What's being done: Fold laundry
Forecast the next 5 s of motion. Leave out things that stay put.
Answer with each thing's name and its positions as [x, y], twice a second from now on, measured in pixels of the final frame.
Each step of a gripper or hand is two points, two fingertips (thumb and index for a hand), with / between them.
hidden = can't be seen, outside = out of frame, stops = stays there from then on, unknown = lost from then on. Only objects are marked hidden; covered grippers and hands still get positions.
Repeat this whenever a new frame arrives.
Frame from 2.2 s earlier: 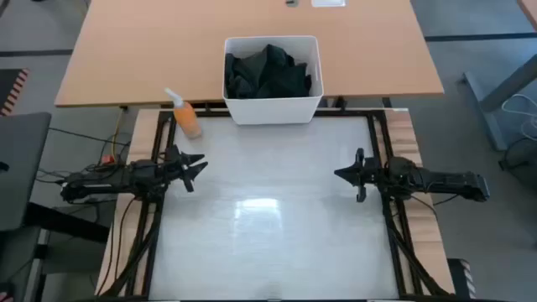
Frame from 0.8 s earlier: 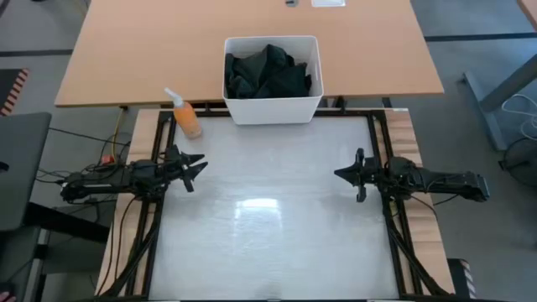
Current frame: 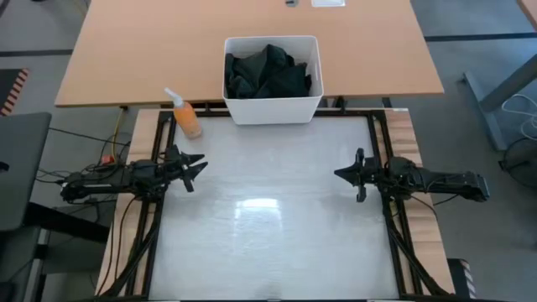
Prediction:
robot's left gripper: [205, 157]/[208, 163] [205, 157]/[208, 163] [205, 157]/[208, 163] [205, 157]/[208, 163] [204, 155]/[208, 161] [201, 148]/[204, 152] [213, 147]/[216, 154] [228, 147]/[233, 154] [237, 158]/[240, 165] [238, 166]/[241, 174] [237, 163]/[240, 171]
robot's right gripper: [333, 173]/[333, 172] [333, 173]/[333, 172] [333, 173]/[333, 172] [333, 173]/[333, 172] [333, 173]/[333, 172] [335, 167]/[335, 166] [347, 142]/[348, 141] [319, 111]/[320, 110] [279, 73]/[284, 64] [279, 66]/[283, 55] [273, 58]/[274, 56]

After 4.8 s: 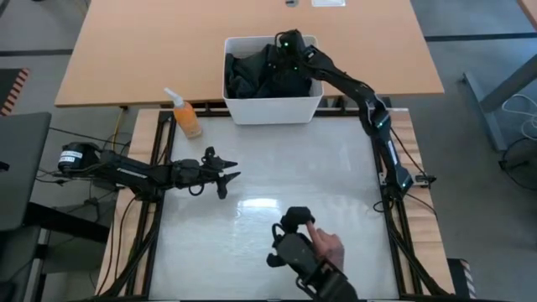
dark blue jeans: [267, 75] [266, 70] [272, 73] [279, 106] [280, 128] [284, 152] [282, 183] [291, 180] [288, 172] stops
white plastic bin: [273, 80] [273, 80] [273, 80] [273, 80] [273, 80] [274, 90] [278, 115] [282, 120] stops
black garment: hidden hidden hidden [271, 77] [271, 78] [273, 89] [278, 117] [281, 121] stops
human hand: [303, 242]/[308, 222] [298, 265]/[305, 253] outside outside outside outside outside outside outside outside outside
robot's left gripper: [238, 164]/[240, 172] [237, 164]/[240, 172] [237, 164]/[240, 172] [239, 166]/[241, 174] [236, 179]/[237, 187] [232, 190]/[234, 198] [232, 189]/[234, 196] [234, 180]/[237, 187] [246, 175]/[247, 184] [247, 163]/[249, 172] [238, 146]/[241, 154]
robot's right gripper: [274, 60]/[278, 50] [267, 36]/[268, 35] [298, 19]/[299, 18] [303, 122]/[303, 120] [299, 186]/[298, 185] [303, 226]/[303, 225] [298, 261]/[297, 260] [319, 249]/[319, 247] [315, 223]/[315, 221] [325, 212]/[325, 209] [332, 207]/[333, 198]

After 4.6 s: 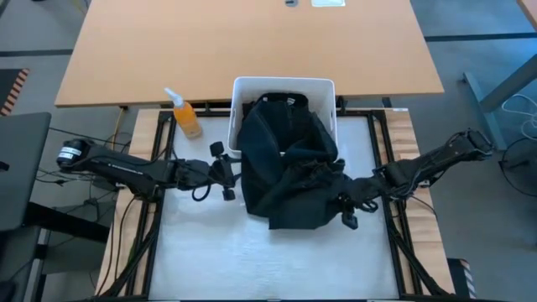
dark blue jeans: [290, 172] [291, 172] [292, 173] [293, 173] [294, 172] [294, 172] [294, 172] [295, 178] [299, 207] [292, 199] [293, 197]
white plastic bin: [282, 120] [284, 118] [286, 116] [286, 115] [284, 113] [282, 112] [281, 112] [279, 110] stops
black garment: [281, 121] [282, 119] [284, 117] [284, 115] [281, 114] [279, 112] [279, 112] [278, 110] stops
robot's left gripper: [246, 160]/[248, 170] [237, 143]/[240, 152] [239, 139]/[241, 148] [240, 143]/[240, 148] [243, 144]/[243, 144] stops
robot's right gripper: [327, 211]/[327, 208] [335, 204]/[335, 195] [336, 200]/[336, 191] [332, 170]/[337, 164] [337, 157]/[343, 153] [340, 149]/[346, 145] [326, 145]/[332, 140] [323, 157]/[324, 156] [361, 250]/[359, 249] [327, 192]/[327, 188] [326, 174]/[328, 162]

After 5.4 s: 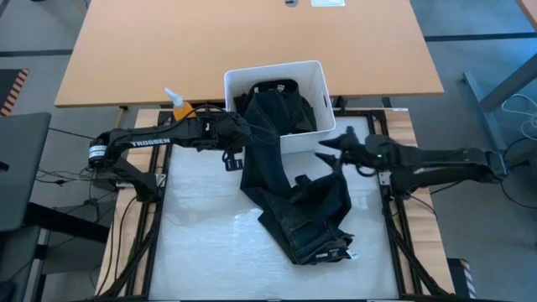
dark blue jeans: [294, 198] [294, 198] [293, 197] [296, 198] [306, 200] [308, 203] [310, 208] stops
white plastic bin: [279, 107] [278, 106] [277, 106] [277, 106] [269, 97] [269, 95] [268, 93] stops
black garment: [276, 108] [275, 107] [275, 106] [273, 105] [266, 95] [267, 92] stops
robot's left gripper: [243, 140]/[243, 140] [240, 138]/[240, 138] [240, 138]/[240, 138] [241, 141]/[241, 142] [238, 131]/[238, 131] [233, 124]/[233, 124] [229, 123]/[229, 123] [226, 123]/[226, 123] [225, 118]/[226, 124] [231, 128]/[232, 136] [277, 175]/[275, 182]
robot's right gripper: [311, 155]/[315, 144] [281, 155]/[285, 146] [265, 180]/[263, 173] [298, 204]/[297, 203] [321, 220]/[320, 219] [338, 236]/[338, 236] [326, 230]/[326, 230] [321, 224]/[320, 223] [326, 218]/[325, 216] [322, 216]/[319, 209] [327, 222]/[324, 215]

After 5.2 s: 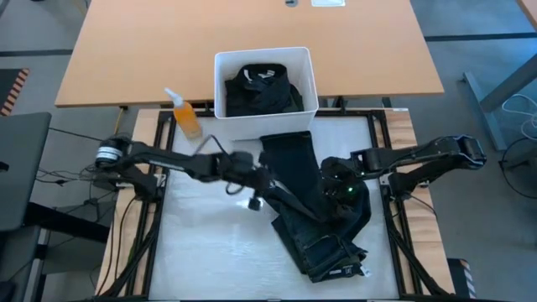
dark blue jeans: [313, 211] [317, 213] [318, 212] [299, 214] [281, 217] [269, 218] stops
robot's left gripper: [285, 182]/[283, 190] [289, 189]/[288, 197] [286, 199]/[285, 205] [253, 212]/[253, 212] [224, 209]/[224, 210] [227, 218]/[227, 224] [245, 253]/[244, 261] [249, 269]/[246, 275] [254, 262]/[247, 275] [255, 261]/[245, 272] [265, 260]/[257, 269]
robot's right gripper: [329, 223]/[327, 216] [341, 220]/[340, 213] [327, 219]/[322, 211] [343, 217]/[340, 210] [329, 233]/[324, 225] [326, 246]/[319, 239] [330, 268]/[321, 261] [329, 279]/[320, 272] [325, 274]/[316, 267] [321, 270]/[313, 262] [322, 269]/[314, 261]

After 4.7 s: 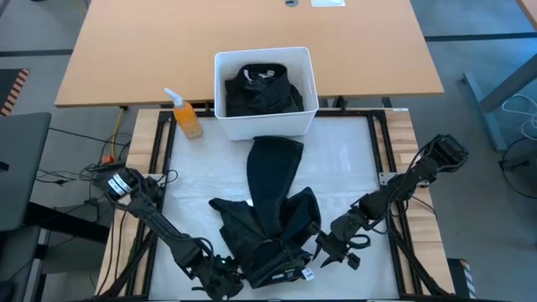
dark blue jeans: [269, 218] [270, 216] [270, 215] [265, 209] [253, 196] [241, 184] [250, 162] [267, 138] [266, 132] [264, 122] [262, 130]
robot's left gripper: [257, 265]/[248, 275] [267, 257]/[260, 266] [271, 251]/[271, 253] [264, 221]/[265, 223] [243, 170]/[243, 172] [191, 140]/[190, 143] [207, 89]/[207, 91] [231, 81]/[232, 84] [230, 74]/[231, 76] [233, 66]/[233, 68] [226, 68]/[226, 71]
robot's right gripper: [322, 269]/[314, 262] [322, 269]/[314, 261] [323, 269]/[315, 261] [326, 267]/[318, 259] [333, 269]/[325, 261] [331, 255]/[328, 252] [320, 235]/[319, 232] [306, 198]/[306, 188] [313, 189]/[313, 188] [327, 168]/[327, 167] [316, 188]/[318, 177]

